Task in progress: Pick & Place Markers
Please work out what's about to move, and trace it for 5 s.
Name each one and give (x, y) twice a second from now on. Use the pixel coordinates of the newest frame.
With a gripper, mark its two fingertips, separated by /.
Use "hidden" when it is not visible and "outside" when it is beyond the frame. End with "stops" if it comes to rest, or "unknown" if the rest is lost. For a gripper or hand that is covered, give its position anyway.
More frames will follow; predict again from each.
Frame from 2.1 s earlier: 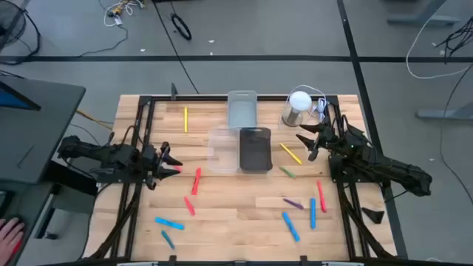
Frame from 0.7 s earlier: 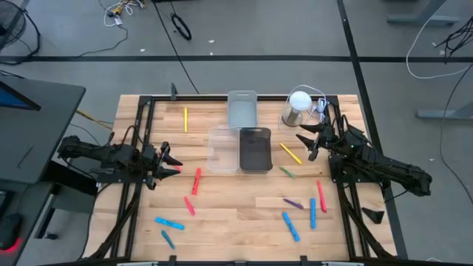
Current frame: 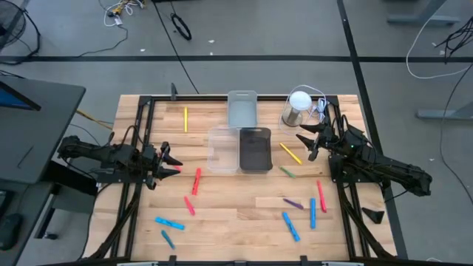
robot's left gripper: (183, 165)/(180, 172) (183, 165)/(180, 172) (183, 164)/(181, 171) (181, 165)/(178, 172) (176, 162)/(174, 168) (183, 166)/(184, 169) (193, 168)/(197, 170) (185, 175)/(192, 177) (181, 186)/(188, 187) (185, 186)/(193, 187) (191, 188)/(199, 189)

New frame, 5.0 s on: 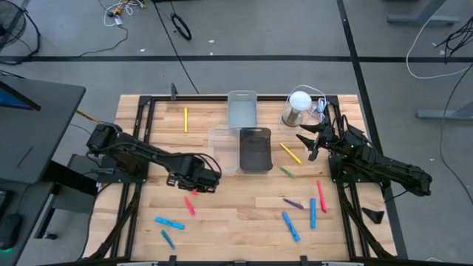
red marker: (197, 181) (197, 181) (200, 182) (196, 184) (193, 186) (189, 187) (185, 185) (191, 172) (204, 154) (212, 147) (215, 147)
robot's left gripper: (191, 188)/(199, 189) (190, 185)/(197, 186) (194, 187)/(201, 188) (197, 189)/(201, 189) (192, 192)/(195, 192) (184, 194)/(187, 194) (180, 193)/(184, 193) (189, 178)/(193, 178) (204, 160)/(208, 160) (213, 146)/(216, 146) (214, 151)/(217, 151)

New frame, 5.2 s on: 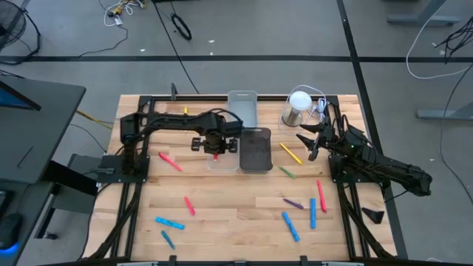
robot's left gripper: (214, 154)/(218, 154) (217, 156)/(220, 157) (215, 157)/(222, 158) (214, 154)/(224, 155) (217, 155)/(225, 160) (209, 158)/(210, 169) (204, 169)/(200, 180) (193, 187)/(189, 199) (172, 195)/(167, 207) (162, 211)/(156, 223) (163, 214)/(158, 225)

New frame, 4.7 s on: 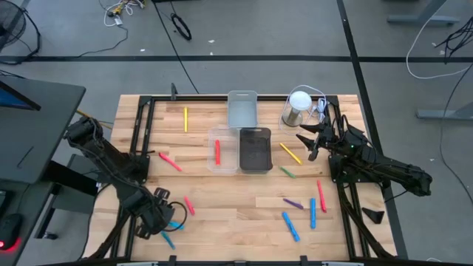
blue marker: (169, 223) (169, 223) (169, 223) (170, 221) (173, 214) (169, 208) (168, 200) (179, 187) (197, 170) (214, 149) (223, 140)
robot's left gripper: (162, 214)/(156, 225) (165, 216)/(160, 227) (167, 216)/(163, 225) (166, 218)/(164, 221) (168, 216)/(167, 219) (163, 215)/(166, 217) (166, 210)/(170, 210) (175, 194)/(178, 194) (196, 177)/(199, 177) (213, 156)/(216, 156) (221, 147)/(225, 147)

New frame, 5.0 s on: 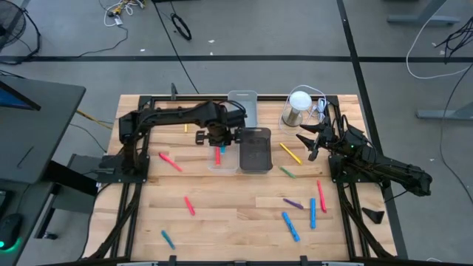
blue marker: (223, 140) (224, 146) (225, 150) (225, 151) (226, 151) (226, 152) (227, 153) hidden hidden (227, 153) (227, 153)
robot's left gripper: (221, 147)/(225, 147) (222, 152)/(225, 152) (223, 155)/(226, 155) (222, 156)/(227, 157) (221, 156)/(229, 156) (222, 153)/(230, 154) (223, 156)/(232, 157) (223, 166)/(231, 169) (225, 175)/(226, 184) (223, 184)/(215, 190) (206, 195)/(198, 201)

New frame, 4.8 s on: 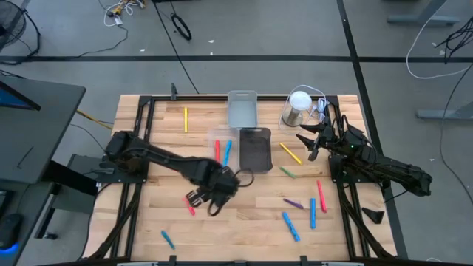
short pink marker: (189, 205) (189, 205) (189, 205) (189, 205) (190, 205) (190, 205) (190, 205) (191, 205) hidden hidden (193, 191)
robot's left gripper: (218, 191)/(210, 196) (193, 196)/(185, 202) (185, 195)/(177, 200) (191, 201)/(183, 207) (188, 200)/(180, 206) (188, 201)/(181, 207) (195, 201)/(189, 209) (193, 202)/(189, 207) (191, 204)/(190, 206) (194, 201)/(193, 203) (194, 194)/(194, 196)

